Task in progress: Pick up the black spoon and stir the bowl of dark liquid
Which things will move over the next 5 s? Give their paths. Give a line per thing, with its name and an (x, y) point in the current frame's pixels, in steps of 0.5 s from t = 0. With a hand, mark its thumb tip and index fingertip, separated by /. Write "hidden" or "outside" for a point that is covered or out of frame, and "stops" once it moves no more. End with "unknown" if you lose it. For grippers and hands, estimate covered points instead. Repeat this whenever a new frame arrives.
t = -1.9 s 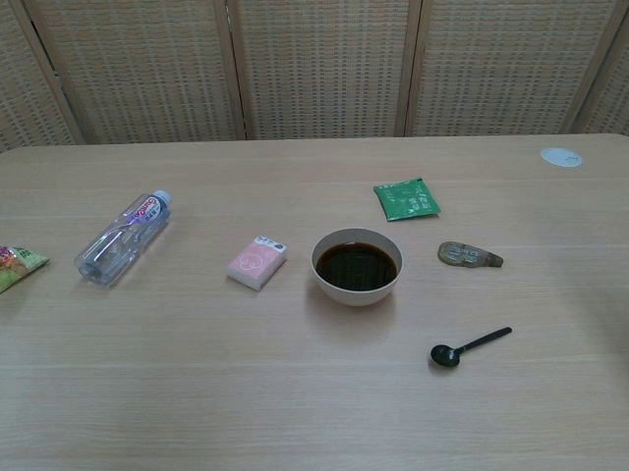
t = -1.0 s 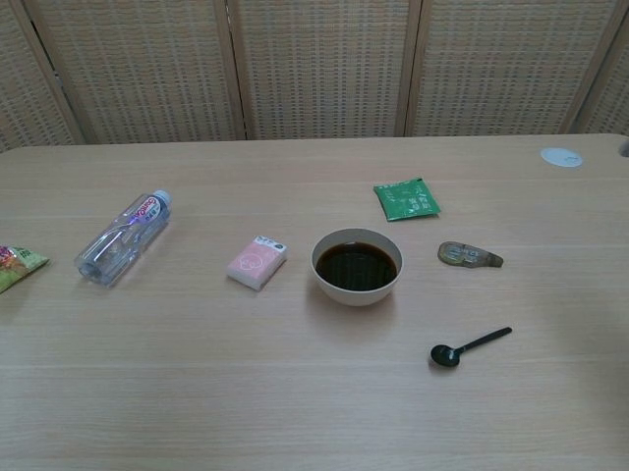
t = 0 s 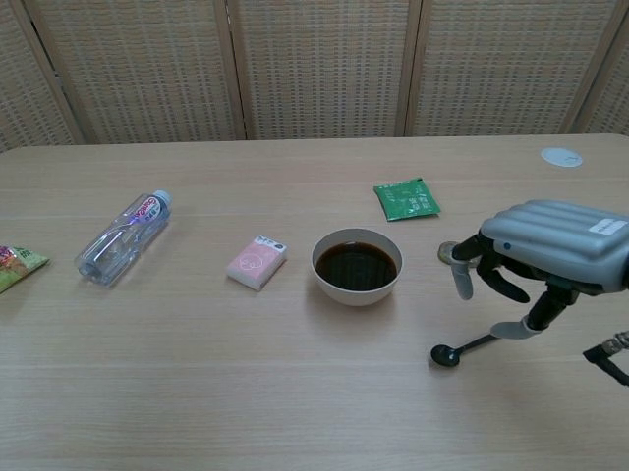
black plastic spoon: (467, 347) (467, 347) (467, 347) (473, 340) (476, 343) (478, 344) (478, 345) (479, 345) (484, 348) (477, 318) (448, 248)
right robot hand: (492, 331)/(466, 297) (466, 335)/(449, 315) (473, 339)/(460, 323) (484, 333)/(480, 329) (495, 328)/(487, 317) (505, 329)/(497, 318) (511, 334)/(507, 326) (510, 334)/(506, 328) (510, 331)/(505, 327) (500, 300)/(495, 296) (474, 233)/(470, 228)

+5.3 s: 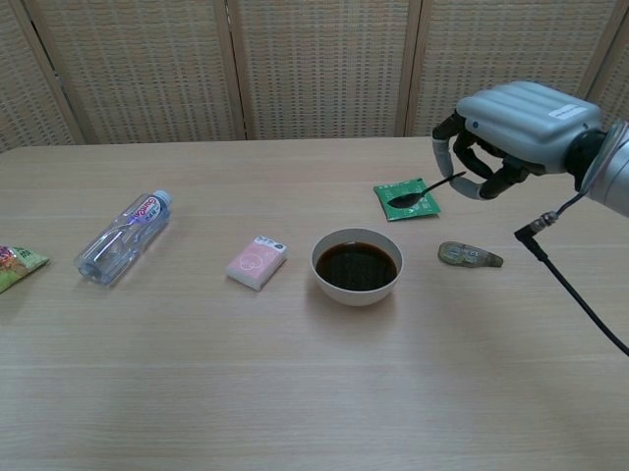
black plastic spoon: (423, 193) (390, 191) (361, 200) (349, 218) (347, 236) (357, 251) (372, 260) (373, 255) (367, 257) (365, 260) (367, 253)
right robot hand: (453, 182)/(449, 176) (414, 168)/(410, 163) (381, 171)/(376, 165) (365, 183)/(359, 177) (357, 198)/(351, 193) (363, 212)/(357, 208) (377, 227)/(372, 223) (378, 219)/(373, 215) (372, 223)/(366, 219) (369, 228)/(363, 224) (372, 220)/(366, 216)

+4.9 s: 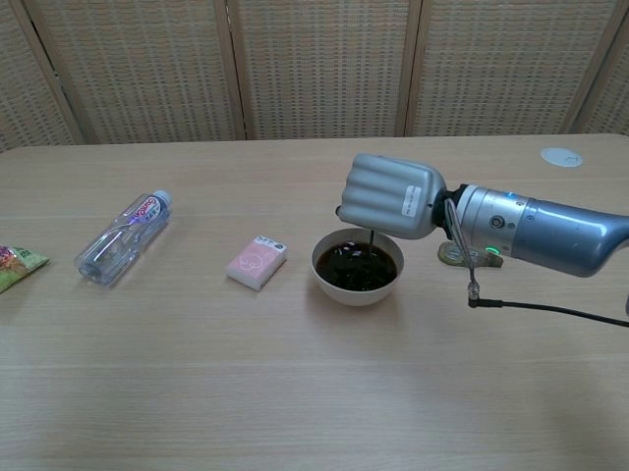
right robot hand: (375, 219)/(370, 215) (361, 222)/(355, 218) (374, 225)/(368, 221) (381, 216)/(375, 212) (371, 219)/(365, 215) (369, 222)/(363, 219) (369, 214)/(364, 210) (371, 216)/(364, 212) (380, 213)/(355, 203) (395, 194)/(355, 172) (408, 178)/(382, 147)

